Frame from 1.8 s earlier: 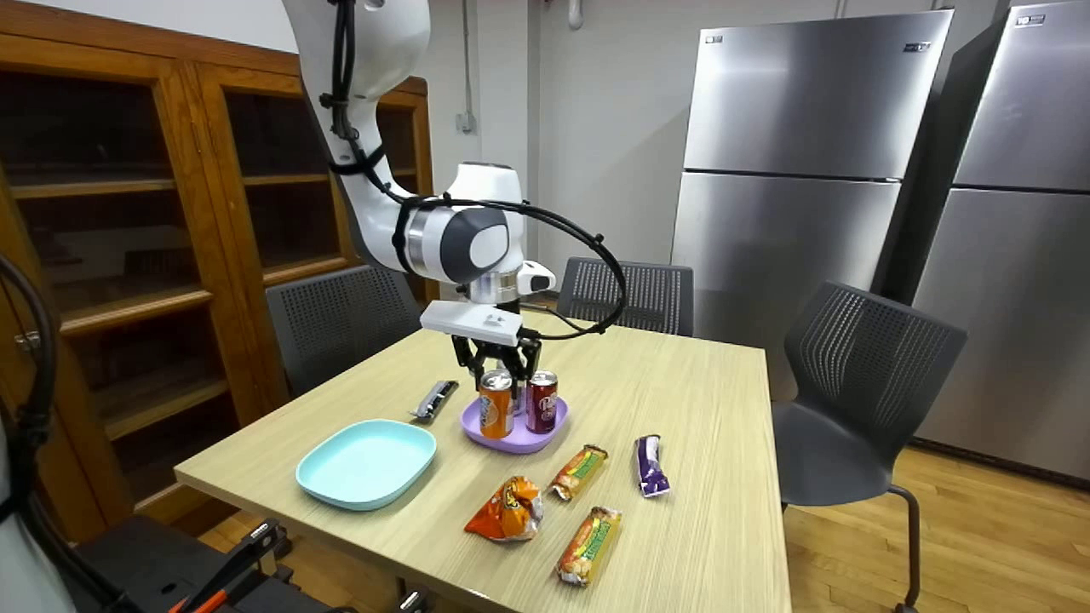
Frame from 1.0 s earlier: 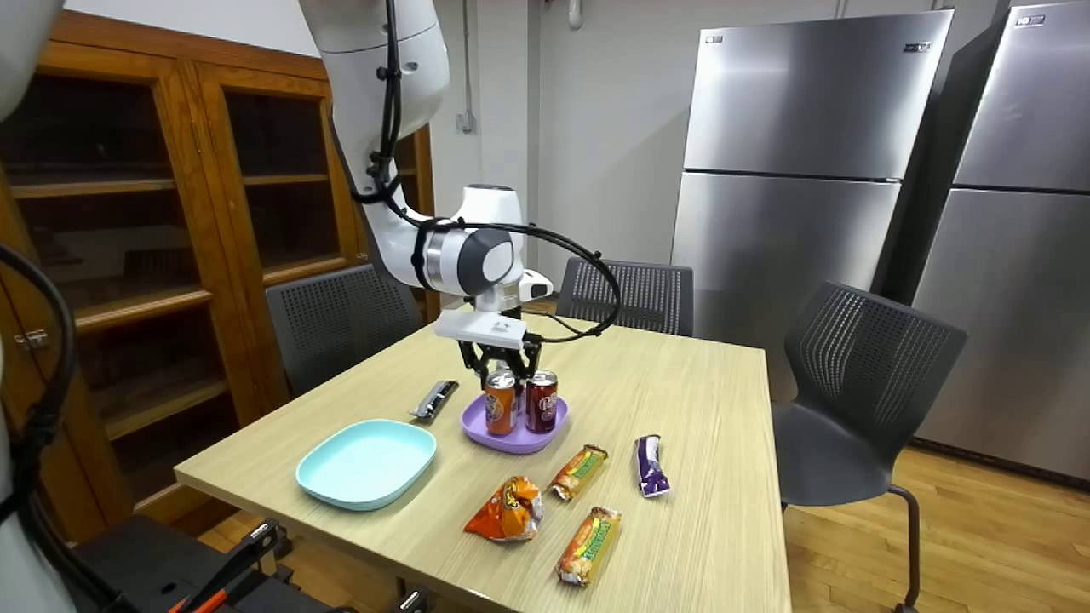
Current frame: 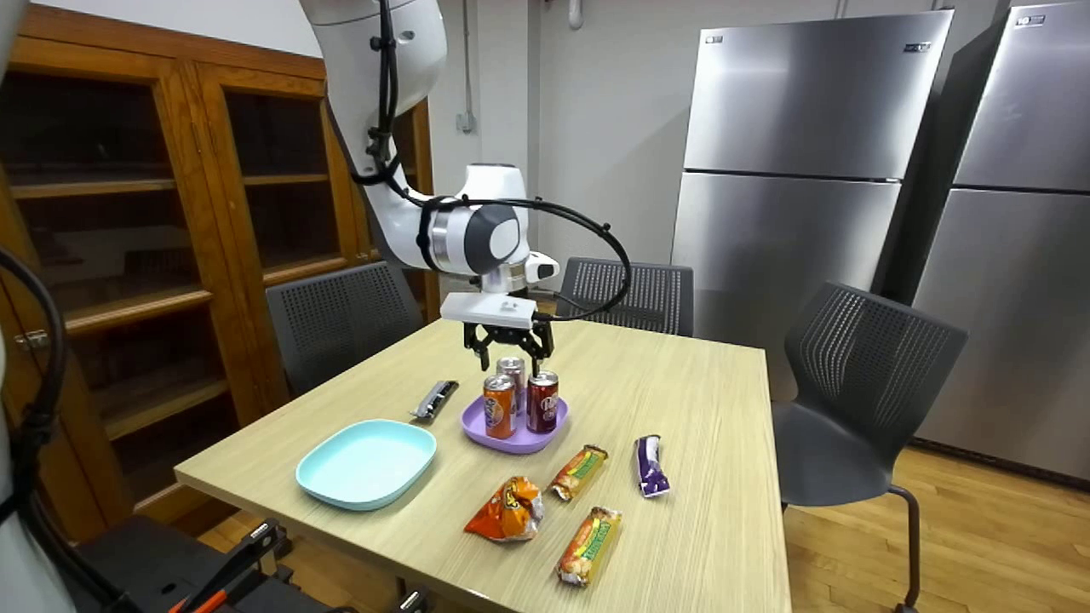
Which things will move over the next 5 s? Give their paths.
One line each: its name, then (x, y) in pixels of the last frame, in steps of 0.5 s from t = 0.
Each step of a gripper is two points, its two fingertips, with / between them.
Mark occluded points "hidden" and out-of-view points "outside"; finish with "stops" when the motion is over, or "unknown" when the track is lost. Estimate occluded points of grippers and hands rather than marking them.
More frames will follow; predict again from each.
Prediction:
gripper: (535, 374)/(488, 370) (558, 361)/(506, 355) (579, 375)/(523, 364) (591, 378)/(534, 368) (606, 411)/(551, 396) (601, 442)/(551, 424) (603, 455)/(556, 436) (605, 469)/(559, 449) (607, 480)/(562, 460) (601, 482)/(572, 469) (594, 478)/(574, 469)

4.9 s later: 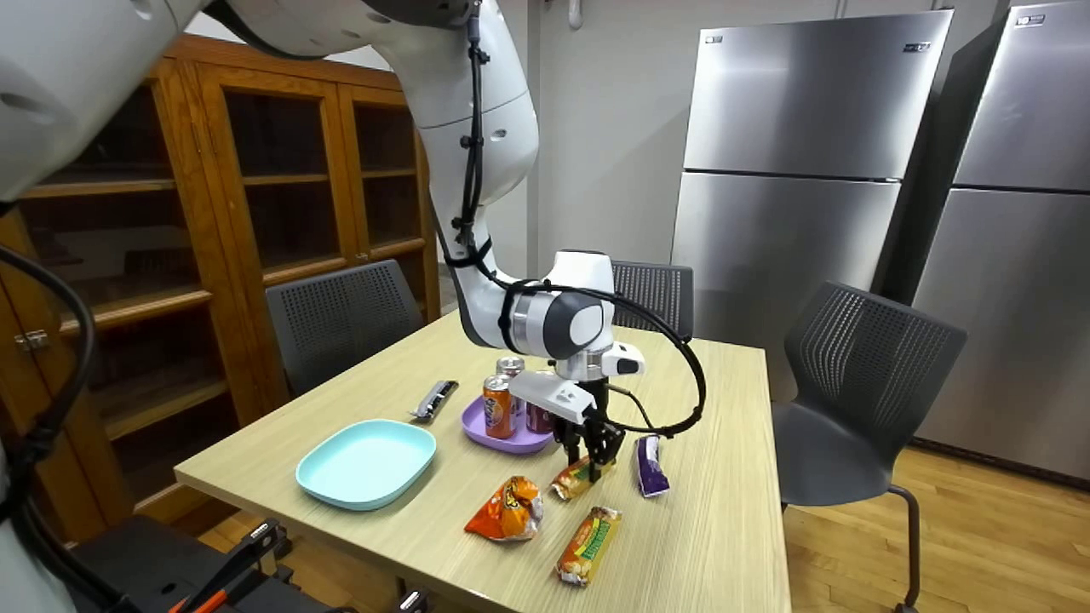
orange and green granola bar: (582, 473) (563, 457) (530, 445) (462, 446) (395, 445) (354, 442) (342, 446) (341, 450) (343, 460) stops
gripper: (594, 480)/(575, 471) (585, 464)/(565, 455) (547, 452)/(526, 443) (478, 452)/(455, 444) (410, 447)/(386, 441) (367, 443)/(341, 439) (360, 446)/(335, 444) (358, 452)/(334, 450) (369, 446)/(324, 443) (393, 412)/(342, 407) (410, 386)/(360, 384)

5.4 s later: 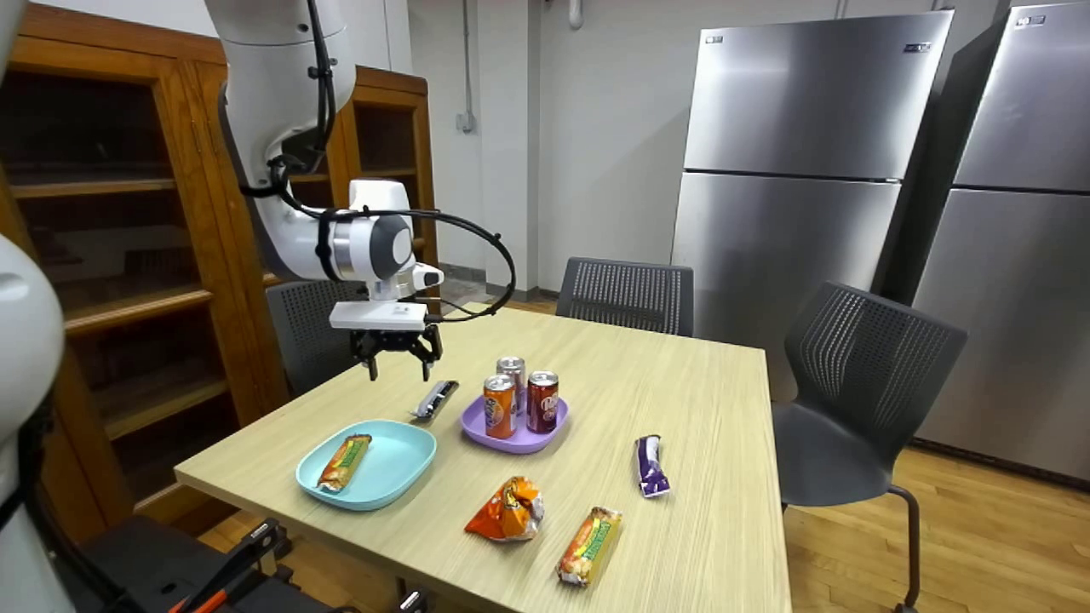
black and silver snack bar: (434, 402) (434, 402) (434, 402) (434, 402) (434, 402) (430, 401) (427, 391) (427, 377) (408, 397) (384, 426) (367, 450)
gripper: (424, 377)/(376, 379) (440, 380)/(394, 380) (449, 387)/(407, 385) (451, 393)/(410, 389) (452, 397)/(412, 392) (445, 403)/(419, 400) (437, 399)/(428, 398) (434, 384)/(424, 382) (420, 401)/(409, 400) (390, 434)/(377, 434) (376, 460)/(362, 459)

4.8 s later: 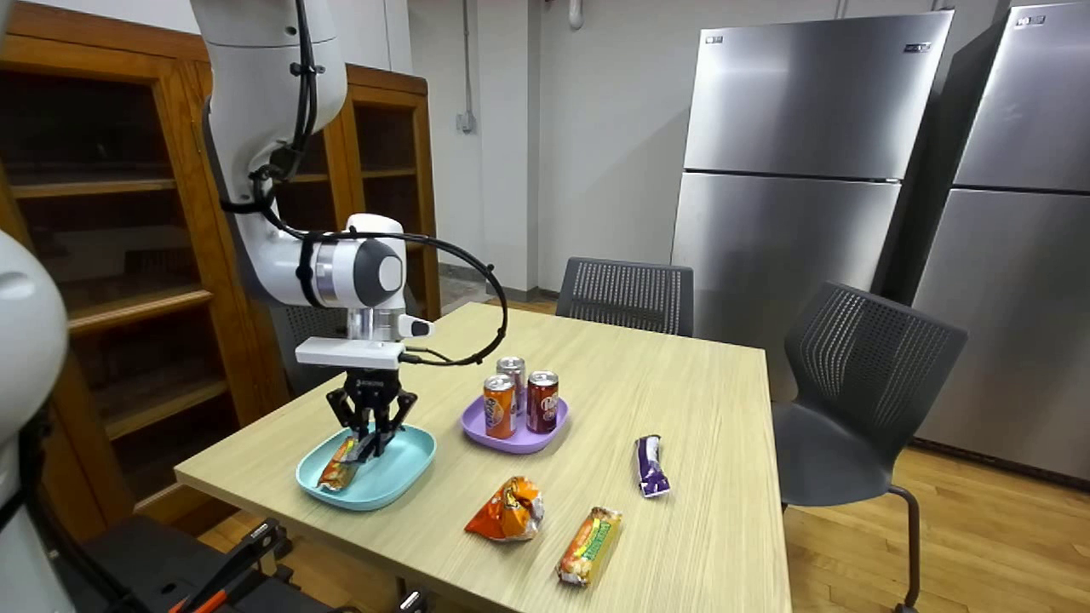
black and silver snack bar: (370, 443) (362, 458) (359, 465) stops
gripper: (379, 453)/(365, 453) (373, 464)/(360, 463) (370, 467)/(352, 466) (392, 450)/(344, 447) (429, 417)/(376, 410) (471, 405)/(418, 396) (519, 408)/(464, 398) (557, 410)/(500, 401) (560, 415)/(503, 405) (585, 426)/(528, 414) (622, 430)/(565, 418)

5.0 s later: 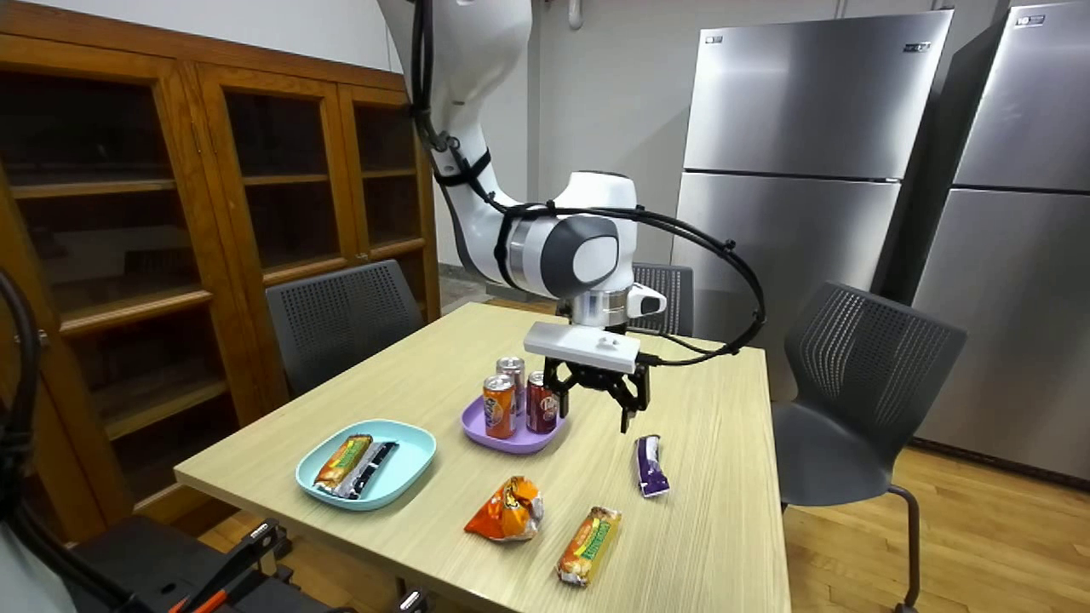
purple snack bar: (651, 465) (651, 465) (651, 465) (651, 465) (651, 465) (651, 455) (651, 445) (642, 437) (592, 432) (523, 430) (459, 431)
gripper: (622, 430)/(565, 418) (652, 437)/(596, 428) (674, 447)/(619, 439) (676, 455)/(623, 447) (673, 460)/(625, 454) (658, 463)/(639, 460) (659, 458)/(650, 456) (650, 435)/(640, 434) (600, 433)/(590, 432) (526, 432)/(516, 431) (466, 432)/(457, 432)

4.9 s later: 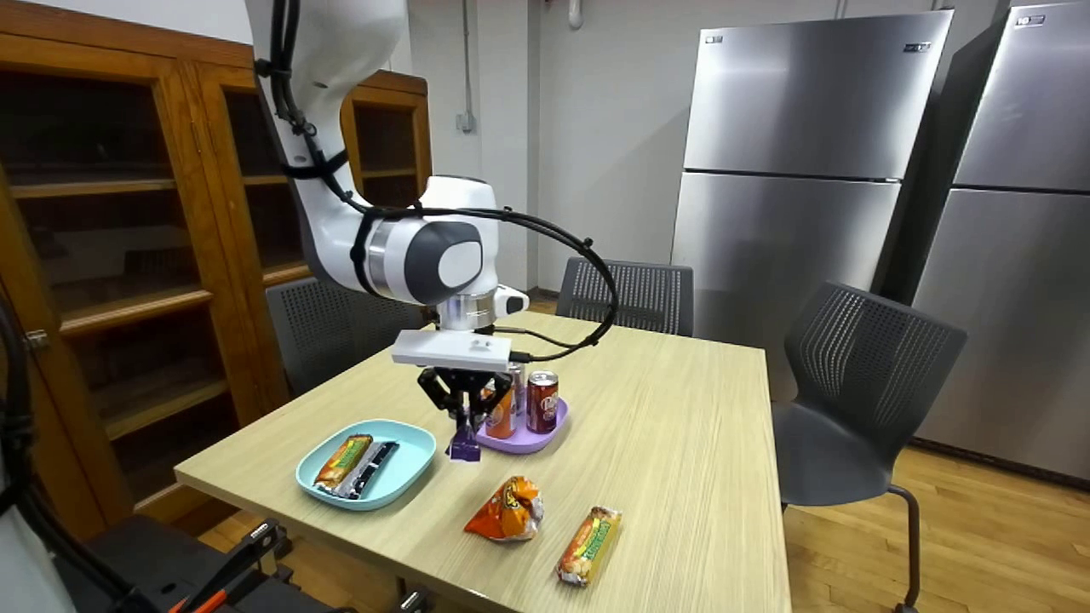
purple snack bar: (465, 431) (424, 432) (400, 451) (396, 454) (391, 463) stops
gripper: (472, 433)/(463, 432) (433, 435)/(424, 434) (410, 454)/(401, 453) (403, 458)/(394, 458) (406, 457)/(385, 457) (440, 438)/(388, 436) (485, 420)/(431, 416) (531, 426)/(475, 419) (569, 448)/(510, 437) (604, 473)/(543, 458) (621, 506)/(561, 487)

